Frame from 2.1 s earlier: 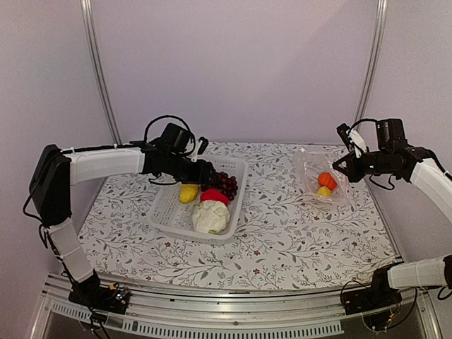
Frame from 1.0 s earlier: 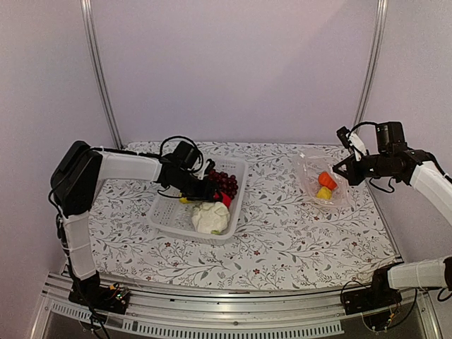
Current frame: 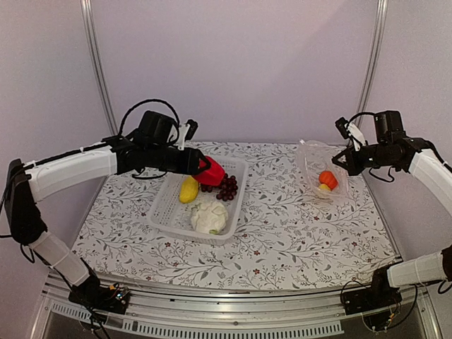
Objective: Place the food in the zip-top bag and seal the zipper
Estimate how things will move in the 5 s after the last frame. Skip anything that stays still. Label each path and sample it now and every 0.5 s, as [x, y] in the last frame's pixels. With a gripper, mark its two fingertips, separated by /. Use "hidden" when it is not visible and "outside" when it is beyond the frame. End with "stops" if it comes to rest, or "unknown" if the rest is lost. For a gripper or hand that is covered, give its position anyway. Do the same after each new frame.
red bell pepper: [210, 171] [250, 168] [309, 169] [315, 173] hidden [322, 191] hidden [299, 191] [308, 177] [325, 179] [321, 184]
clear zip-top bag: [322, 172] [322, 170] [323, 174] [323, 175] [322, 176] [321, 180] [321, 177] [322, 169] [326, 160] [329, 172] [327, 180]
orange fruit: [328, 180] [324, 182] [325, 186] [325, 187] hidden hidden [324, 193] [314, 194] [323, 189] [339, 191] [338, 191]
small yellow lemon: [323, 190] [321, 193] [321, 194] [320, 197] hidden [327, 206] [320, 205] [309, 200] [318, 189] [326, 196] [325, 204]
robot's left gripper: [199, 166]/[211, 167] [242, 156]/[251, 160] [302, 157]/[311, 163] [315, 159]/[324, 167] [320, 176]/[326, 185] [311, 167]/[324, 187] [303, 157]/[320, 181] [283, 149]/[310, 174] [240, 182]/[266, 204] [181, 189]/[209, 199] [183, 209]/[205, 211]
robot's right gripper: [333, 161]/[334, 160] [335, 155]/[335, 155] [335, 162]/[335, 162] [334, 163]/[334, 163] [333, 162]/[333, 162] [332, 162]/[333, 162] [330, 161]/[330, 161] [332, 141]/[332, 141] [347, 132]/[347, 132] [336, 160]/[337, 160] [336, 161]/[336, 161]

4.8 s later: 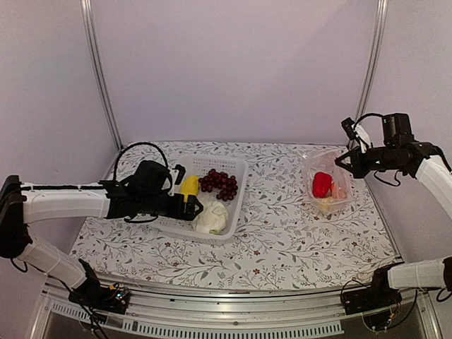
red bell pepper: [321, 184] [320, 185] [319, 185] [319, 186] [319, 186] [315, 189] [299, 203] [291, 210] [291, 210] [292, 209] [294, 215]
white cauliflower: [209, 217] [210, 217] [214, 217] [217, 210] [214, 199] [208, 183] [231, 172] [271, 163] [319, 157] [345, 151] [330, 166]
clear zip-top bag: [327, 180] [326, 181] [326, 181] [326, 181] [325, 180] [324, 178] [315, 184] [311, 191] stops
orange fruit: [338, 191] [337, 192] [336, 192] [336, 192] [335, 192] [329, 199] [316, 212] [309, 215] [310, 215] [312, 214] [313, 219]
small yellow lemon: [326, 203] [323, 205] [321, 206] [321, 206] [321, 206] [316, 207] [305, 218] [300, 226] stops
robot's left gripper: [178, 205]/[202, 209] [185, 215]/[206, 216] [195, 219]/[213, 219] [207, 214]/[215, 213] [198, 197]/[205, 198] [194, 181]/[202, 184] [214, 160]/[222, 166] [253, 155]/[261, 166] [307, 155]/[312, 166] [331, 146]/[334, 157] [317, 165]/[319, 175]
robot's right gripper: [336, 162]/[337, 162] [335, 161]/[335, 161] [334, 161]/[334, 161] [334, 162]/[334, 162] [334, 162]/[334, 162] [336, 155]/[336, 155] [328, 157]/[328, 157] [327, 161]/[327, 161] stops

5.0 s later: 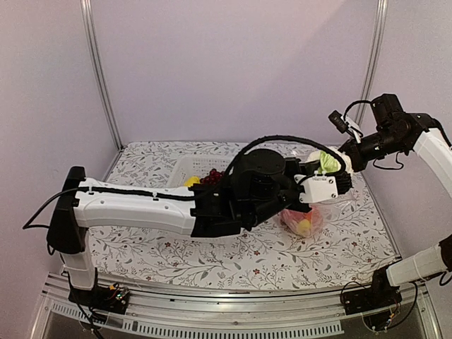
red bell pepper: [293, 215] [316, 210] [316, 206] [318, 204] [321, 212] [322, 216] hidden hidden hidden hidden hidden
white cauliflower: [330, 165] [328, 170] [321, 170] [316, 170] [312, 185] [306, 202] [305, 202] hidden hidden hidden hidden
clear zip-top bag: [313, 194] [316, 187] [316, 188] [316, 188] [316, 193] [314, 197] [313, 199] [313, 204] [313, 205] [312, 203] [312, 201]
orange fruit: [313, 219] [323, 218] [323, 218] [324, 219] [327, 222] [328, 222] hidden [329, 221] [330, 217] stops
small yellow lemon: [304, 227] [306, 220] [306, 218] [306, 217] [306, 223] [303, 225] hidden [313, 231] [311, 229] stops
robot's left gripper: [319, 163]/[321, 173] [322, 168]/[322, 176] [311, 178]/[309, 185] [306, 151]/[302, 178] [297, 135]/[308, 171] [304, 184]/[308, 217] [300, 215]/[301, 227] [300, 210]/[300, 210] [303, 207]/[303, 207] [305, 204]/[305, 204] [305, 201]/[305, 201]
robot's right gripper: [328, 163]/[328, 162] [328, 159]/[328, 159] [327, 161]/[328, 161] [325, 163]/[325, 163] [323, 164]/[323, 164] [322, 168]/[322, 168] [321, 175]/[321, 175] [321, 188]/[323, 184] [322, 184]/[325, 180] [316, 186]/[320, 181] [313, 184]/[318, 175]

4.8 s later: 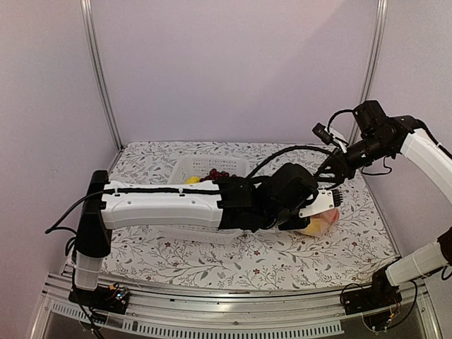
white cauliflower: hidden hidden hidden [304, 203] [309, 200] [313, 198] [311, 203] stops
yellow corn cob: [191, 191] [191, 191] [191, 191] hidden hidden [191, 191] [191, 191] [191, 191] hidden hidden [226, 157]
clear zip-top bag: [312, 201] [313, 199] [317, 190] [321, 186] [324, 185] [325, 186] [324, 192] stops
orange fruit: [330, 215] [330, 215] [330, 207] [328, 198] [331, 191] [335, 187] [334, 192] stops
small yellow lemon: [312, 227] [313, 225] [317, 218] [324, 212] [329, 207] [332, 205] [330, 211] stops
robot's left gripper: [305, 202]/[305, 202] [307, 199]/[307, 199] [308, 190]/[308, 190] [289, 163]/[301, 191] [215, 154]/[236, 171] [188, 167]/[204, 173] [184, 186]/[199, 191] [183, 191]/[199, 197] [185, 190]/[197, 195] [181, 179]/[193, 184] [208, 165]/[222, 170]
robot's right gripper: [314, 179]/[319, 172] [319, 179]/[322, 175] [328, 161]/[328, 161] [335, 155]/[335, 155] [344, 137]/[344, 137] [338, 157]/[338, 157] [337, 164]/[337, 164] [335, 169]/[335, 169] stops

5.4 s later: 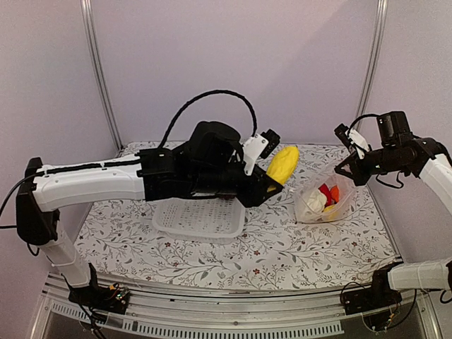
red bell pepper: [323, 195] [323, 195] [325, 196] hidden [324, 193] [324, 195] [324, 196] [324, 198] hidden hidden [308, 210]
white cauliflower: [310, 205] [310, 205] [310, 205] [310, 205] [311, 205] [312, 205] [312, 207] [311, 207] [293, 220] [301, 220] [317, 223]
yellow corn cob: [281, 168] [316, 184] [323, 185] [327, 188] [329, 195] [324, 206] [321, 213] [320, 214] [319, 217] [324, 219] [342, 220]
clear zip-top bag: [323, 196] [323, 196] [324, 195] [326, 194] [327, 194] [327, 194] [327, 195] [327, 195] [321, 197] [326, 197] [337, 205]
orange fruit: [333, 194] [333, 194] [333, 194] [334, 194] [335, 193] [335, 193] [335, 195] [335, 197] hidden [325, 211] [325, 200]
robot's left gripper: [268, 178]/[280, 188] [305, 196]/[315, 204] [313, 202]/[323, 203] [321, 198]/[330, 195] [318, 195]/[336, 189] [300, 151]/[326, 161] [294, 181]/[311, 199] [303, 185]/[307, 191] [317, 166]/[317, 166] [305, 161]/[316, 174] [241, 160]/[259, 173]
robot's right gripper: [336, 170]/[336, 170] [337, 168]/[337, 168] [337, 168]/[337, 168] [339, 167]/[339, 166] [338, 167]/[338, 167] [340, 166]/[340, 166] [338, 172]/[338, 171] [338, 173]/[338, 173] [343, 157]/[343, 157] [347, 158]/[347, 158] [352, 160]/[352, 160]

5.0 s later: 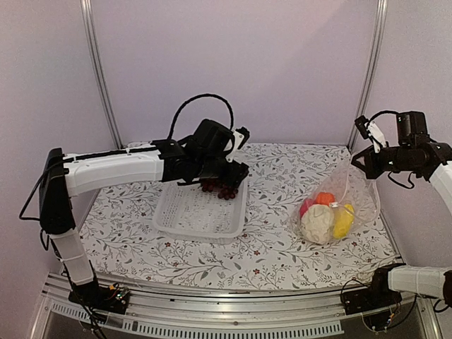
red bell pepper: [308, 210] [308, 210] [308, 210] [308, 210] [308, 210] [308, 209] [307, 208] hidden hidden [324, 193] [307, 196]
white cauliflower: [317, 223] [317, 225] [317, 225] [317, 225] [317, 227] [316, 223] [316, 218] [320, 203] [316, 201] [312, 204] [302, 212]
yellow corn cob: [343, 220] [343, 222] [343, 222] [343, 223] [343, 225] [342, 221] [341, 216] [341, 203] [335, 202] [330, 205] [325, 212]
bunch of dark red grapes: [221, 184] [221, 184] [221, 184] [221, 184] [221, 184] [215, 178] [215, 169] [245, 147] [284, 143] [311, 146] [327, 151]
clear zip-top bag: [337, 205] [337, 206] [337, 206] [336, 208] [335, 209] [335, 205] [336, 199] [337, 184] [333, 182] [329, 186] [321, 195]
orange fruit: [325, 200] [325, 200] [325, 200] [325, 201] [325, 201] [324, 200] [325, 196] [337, 184] [335, 183] [331, 185] [323, 192]
robot's left gripper: [229, 163]/[248, 175] [190, 181]/[202, 184] [191, 187]/[200, 191] [193, 191]/[199, 195] [198, 189]/[198, 189] [196, 175]/[196, 175] [203, 154]/[203, 154] [232, 121]/[232, 121] [284, 115]/[284, 115] [310, 121]/[310, 121] [330, 119]/[330, 119]
robot's right gripper: [352, 161]/[352, 160] [352, 162]/[352, 162] [351, 163]/[351, 163] [350, 164]/[350, 164] [349, 166]/[349, 166] [348, 166]/[348, 166] [348, 151]/[348, 151] [346, 141]/[346, 141] [340, 144]/[340, 144] [336, 150]/[336, 150] [333, 152]/[333, 152]

